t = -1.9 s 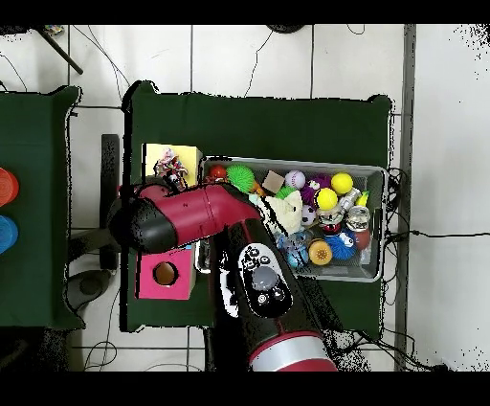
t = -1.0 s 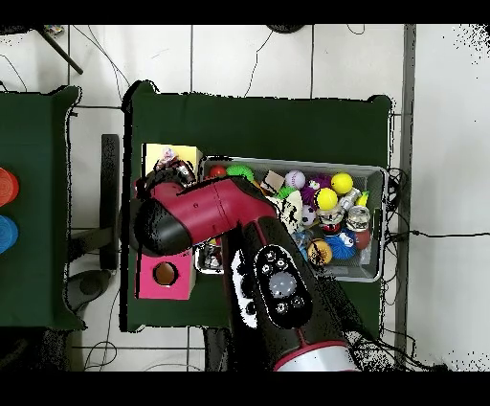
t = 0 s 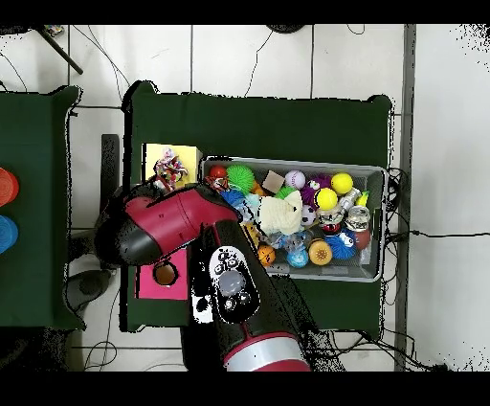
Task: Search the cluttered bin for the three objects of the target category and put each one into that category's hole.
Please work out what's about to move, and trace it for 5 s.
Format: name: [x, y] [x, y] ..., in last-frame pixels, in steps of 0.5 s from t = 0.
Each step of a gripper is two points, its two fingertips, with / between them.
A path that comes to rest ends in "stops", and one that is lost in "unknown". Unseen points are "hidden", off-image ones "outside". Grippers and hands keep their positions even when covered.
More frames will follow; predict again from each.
gripper: [152, 178]/[152, 178] [156, 177]/[156, 177] [163, 174]/[163, 174] [167, 175]/[167, 175] [172, 175]/[172, 175] [171, 175]/[171, 175] [172, 171]/[172, 171] [172, 169]/[172, 169] [167, 169]/[167, 169] [167, 167]/[167, 167] [167, 159]/[167, 159]

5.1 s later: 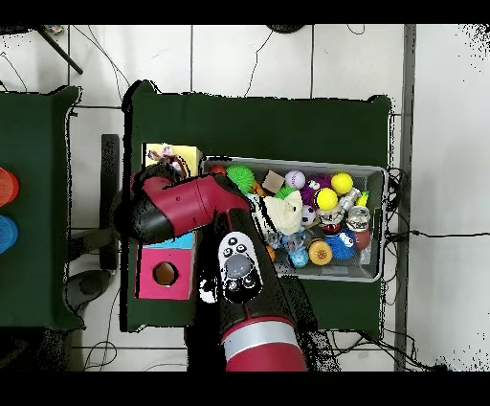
multicolored knotted rope toy: [166, 161] [167, 161] [168, 162] [169, 166] [170, 168] [170, 169] [170, 170] [171, 171] [171, 171] hidden hidden
gripper: [168, 159]/[168, 159] [169, 156]/[169, 156] [171, 159]/[171, 159] [174, 172]/[174, 172] [175, 174]/[175, 174] [176, 174]/[176, 174] [178, 174]/[178, 174] [179, 171]/[179, 171] [178, 169]/[178, 169] [175, 162]/[175, 162] [175, 161]/[175, 161]

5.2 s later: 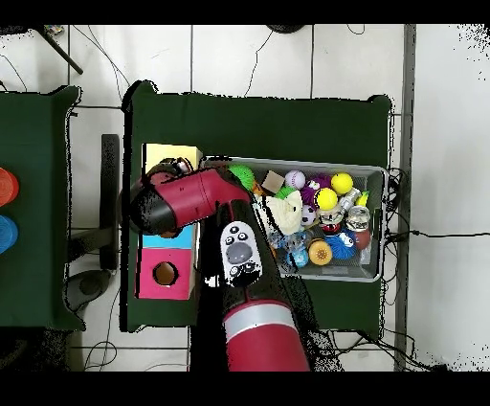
gripper: [175, 161]/[175, 161] [172, 156]/[172, 156] [165, 140]/[165, 140] [155, 131]/[155, 131] [156, 137]/[156, 137] [207, 143]/[207, 143] [232, 161]/[232, 161] [238, 165]/[238, 165] [244, 164]/[244, 164] [242, 166]/[242, 166] [240, 167]/[240, 167]

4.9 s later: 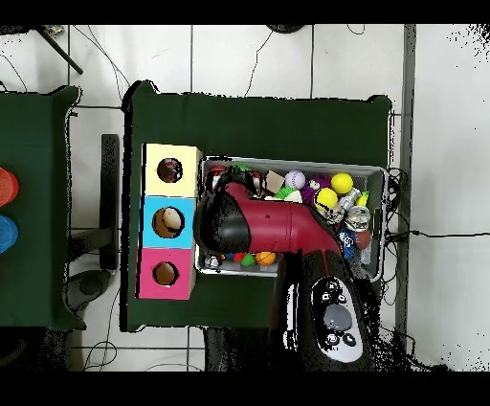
gripper: [240, 167]/[240, 167] [240, 167]/[240, 167] [246, 164]/[246, 164] [246, 173]/[246, 173] [237, 174]/[253, 174] [235, 175]/[252, 175] [232, 174]/[249, 175] [232, 173]/[249, 173] [236, 182]/[253, 182] [251, 189]/[268, 189] [258, 197]/[274, 197]

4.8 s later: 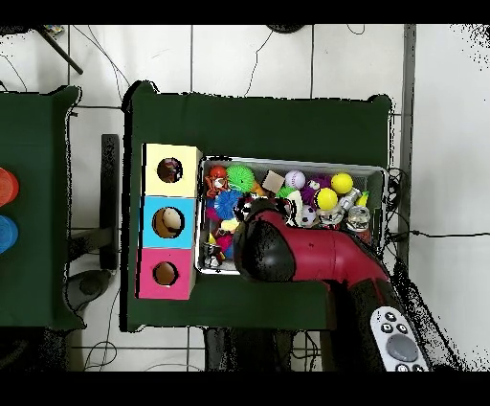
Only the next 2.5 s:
gripper: [258, 196]/[275, 196] [257, 199]/[273, 198] [252, 197]/[268, 196] [249, 196]/[265, 195] [246, 195]/[262, 193] unknown

